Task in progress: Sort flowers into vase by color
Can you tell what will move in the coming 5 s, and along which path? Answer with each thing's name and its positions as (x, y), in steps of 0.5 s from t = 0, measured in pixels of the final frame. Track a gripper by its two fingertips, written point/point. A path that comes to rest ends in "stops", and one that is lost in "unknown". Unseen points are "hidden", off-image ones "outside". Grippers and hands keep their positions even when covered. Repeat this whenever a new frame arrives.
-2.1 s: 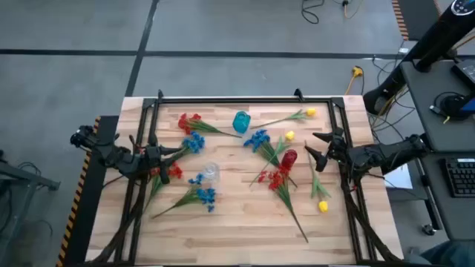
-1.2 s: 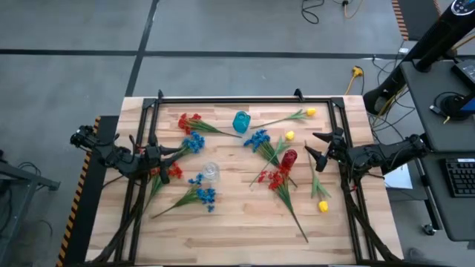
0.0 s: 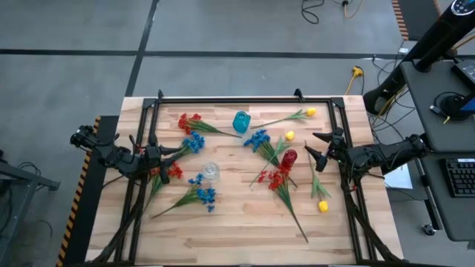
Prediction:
robot's left gripper: (181, 150)/(183, 154) (181, 150)/(183, 154) (181, 150)/(183, 154) (180, 147)/(181, 149) (177, 144)/(177, 147) (181, 146)/(182, 150) (189, 152)/(190, 156) (192, 154)/(193, 158) (203, 159)/(204, 163) (209, 161)/(210, 165) (205, 162)/(206, 166)
robot's right gripper: (304, 148)/(311, 135) (304, 148)/(311, 135) (304, 148)/(311, 135) (305, 141)/(311, 133) (305, 140)/(313, 131) (305, 140)/(312, 131) (302, 157)/(303, 149) (304, 194)/(310, 186) (303, 217)/(312, 205) (301, 209)/(311, 196) (289, 207)/(300, 197)

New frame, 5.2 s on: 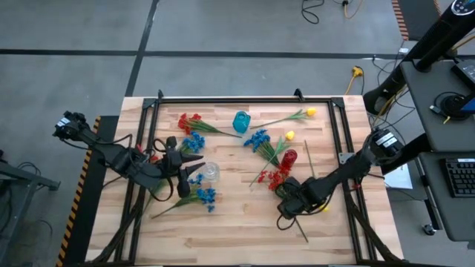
red flower bunch: (281, 191) (281, 191) (277, 189) (271, 185) (265, 180) (259, 135) (254, 105) (249, 92) (247, 92) (246, 95) (249, 98)
robot's right gripper: (287, 204)/(299, 194) (282, 204)/(290, 196) (286, 201)/(287, 200) (288, 204)/(288, 204) (270, 192)/(271, 191) (245, 144)/(246, 143) (247, 98)/(247, 98) (244, 94)/(244, 94) (242, 96)/(242, 96) (242, 99)/(244, 96) (241, 107)/(246, 101)

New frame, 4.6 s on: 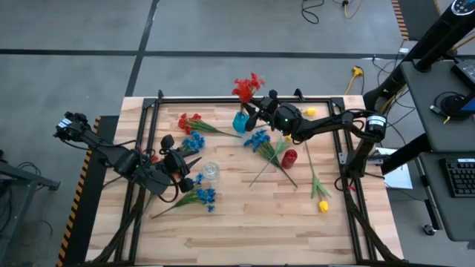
red flower bunch: (246, 96) (249, 99) (252, 101) stops
loose blue flower bunch: (193, 197) (193, 197) (193, 197) (193, 197) (193, 197) (192, 196) (191, 195) (200, 198) (206, 192) (203, 162) (203, 158)
robot's left gripper: (199, 152)/(201, 157) (199, 153)/(201, 157) (200, 165)/(202, 169) (187, 188)/(189, 191) (184, 200)/(187, 206) (182, 198)/(187, 207) (181, 201)/(182, 202) (194, 204)/(195, 204) (211, 190)/(211, 190) (213, 163)/(213, 163) (206, 155)/(206, 155)
robot's right gripper: (241, 100)/(244, 97) (241, 109)/(247, 102) (253, 114)/(260, 105) (261, 120)/(267, 111) (261, 134)/(267, 124) (261, 141)/(266, 130) (260, 146)/(265, 135) (261, 154)/(265, 142) (263, 164)/(266, 152) (264, 169)/(267, 157) (264, 169)/(266, 157)

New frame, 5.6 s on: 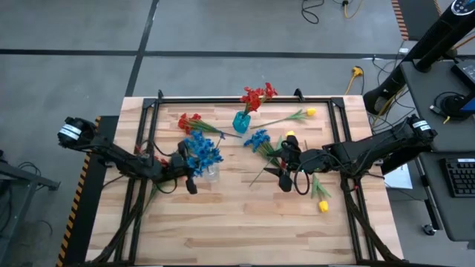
loose blue flower bunch: (203, 154) (205, 154) (206, 156) (211, 169) (213, 172) stops
yellow tulip: (275, 154) (275, 154) (275, 154) (275, 154) (275, 154) (275, 154) (275, 154) (275, 154) (279, 159) (283, 163) (285, 158)
robot's left gripper: (211, 160)/(211, 160) (211, 158)/(212, 159) (211, 158)/(212, 163) (209, 161)/(212, 173) (203, 158)/(207, 170) (198, 151)/(201, 163) (192, 144)/(196, 157) (192, 140)/(195, 153) (197, 144)/(200, 158) stops
robot's right gripper: (263, 168)/(266, 155) (263, 168)/(266, 155) (264, 168)/(266, 155) (264, 168)/(266, 155) (265, 169)/(268, 156) (268, 175)/(268, 162) (265, 180)/(264, 169) (259, 180)/(257, 171) (257, 175)/(257, 171) (257, 174)/(257, 174) (257, 162)/(257, 162)

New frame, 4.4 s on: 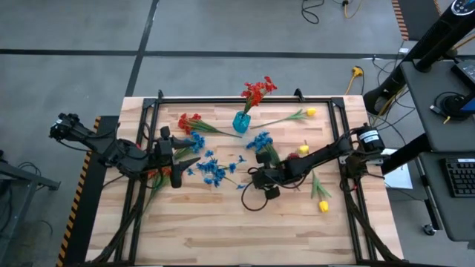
yellow tulip: (283, 162) (285, 160) (286, 149) (280, 155) (268, 170) (260, 175) (259, 177) (258, 169) (249, 158) (230, 140) (218, 131)
robot's left gripper: (197, 144)/(200, 157) (197, 144)/(200, 157) (198, 144)/(201, 159) (214, 157)/(215, 174) (248, 163)/(250, 180) (260, 166)/(260, 182) (260, 169)/(260, 171) (258, 166)/(258, 166) (247, 155)/(247, 155) (222, 133)/(222, 133) (223, 129)/(223, 129)
robot's right gripper: (257, 174)/(257, 174) (257, 166)/(257, 166) (266, 145)/(266, 145) (276, 160)/(276, 160) (275, 188)/(275, 188) (264, 196)/(264, 196) (265, 195)/(265, 195) (269, 187)/(269, 179) (273, 169)/(277, 152) (284, 150)/(295, 133) (271, 163)/(275, 155)

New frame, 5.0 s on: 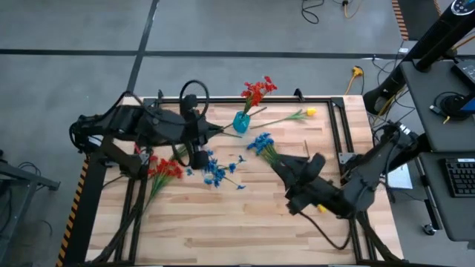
yellow tulip: (218, 131) (236, 141) (237, 143) (238, 143) (237, 145) (240, 151) (278, 126) (283, 124) (292, 129) (299, 139) (302, 149)
robot's left gripper: (223, 129)/(223, 129) (234, 143)/(234, 143) (236, 146)/(236, 146) (235, 147)/(235, 147) (235, 145)/(236, 147) (227, 132)/(228, 144) (215, 136)/(215, 151) (217, 157)/(216, 170) (212, 167)/(211, 178) (223, 176)/(224, 187) (238, 179)/(239, 190)
robot's right gripper: (271, 163)/(275, 155) (257, 154)/(256, 152) (255, 138)/(252, 135) (254, 124)/(251, 121) (254, 123)/(254, 123) (260, 117)/(260, 117) (290, 106)/(290, 106) (291, 124)/(291, 124) (296, 135)/(296, 135) (299, 142)/(299, 142) (290, 153)/(290, 153)

